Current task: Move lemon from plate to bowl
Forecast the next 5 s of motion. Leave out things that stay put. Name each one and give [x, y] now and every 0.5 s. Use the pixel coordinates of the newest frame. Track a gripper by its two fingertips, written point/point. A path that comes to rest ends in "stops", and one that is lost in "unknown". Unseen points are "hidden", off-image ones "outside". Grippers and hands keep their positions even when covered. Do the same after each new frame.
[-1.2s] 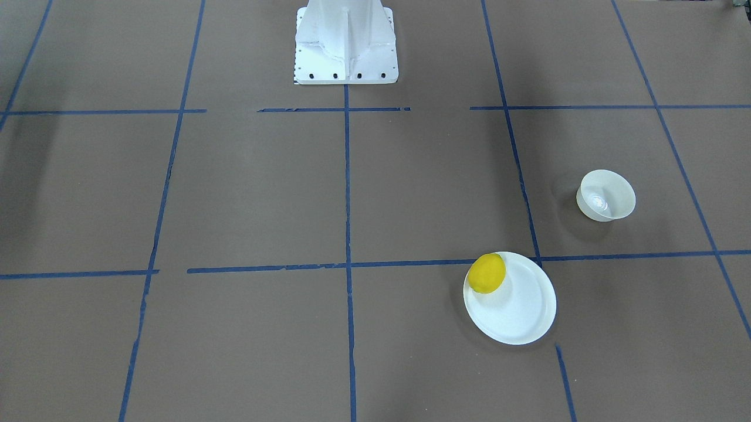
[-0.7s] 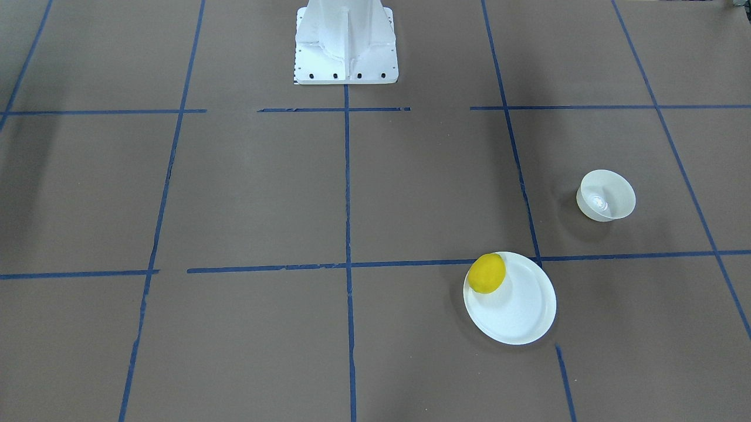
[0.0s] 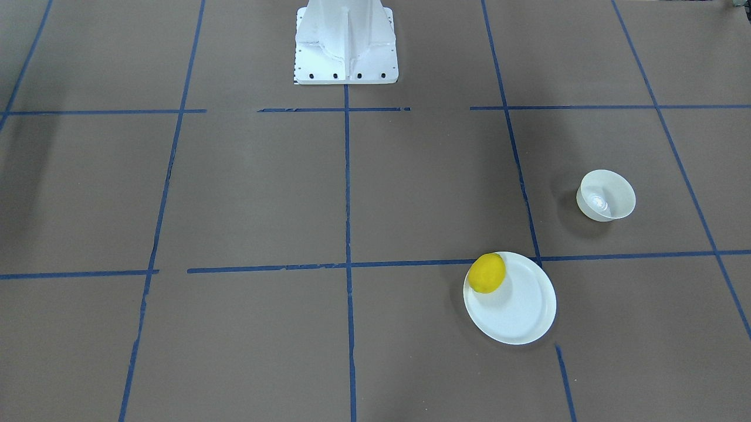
yellow lemon: [486, 273] [486, 273] [486, 273] [486, 273] [486, 274] [486, 275] [492, 278] [523, 287] [582, 271] [612, 243] [632, 210]
robot's left gripper: outside [722, 227]/[668, 205] [594, 264]/[546, 244] [530, 271]/[485, 255] [518, 278]/[474, 264] [510, 290]/[468, 275] [498, 285]/[468, 275] [532, 299]/[500, 290] [591, 283]/[555, 282] [636, 227]/[604, 230] [651, 202]/[622, 204]

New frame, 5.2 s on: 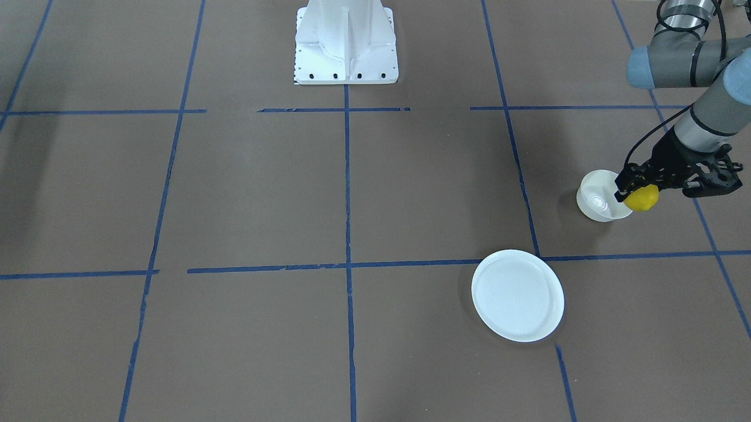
yellow lemon: [641, 196] [619, 190] [610, 193] [602, 196] stops
robot's left gripper: [643, 197]/[616, 200] [620, 192]/[594, 195] [621, 192]/[594, 195] [626, 189]/[590, 193] [649, 194]/[610, 194] outside/[707, 180] outside outside stops

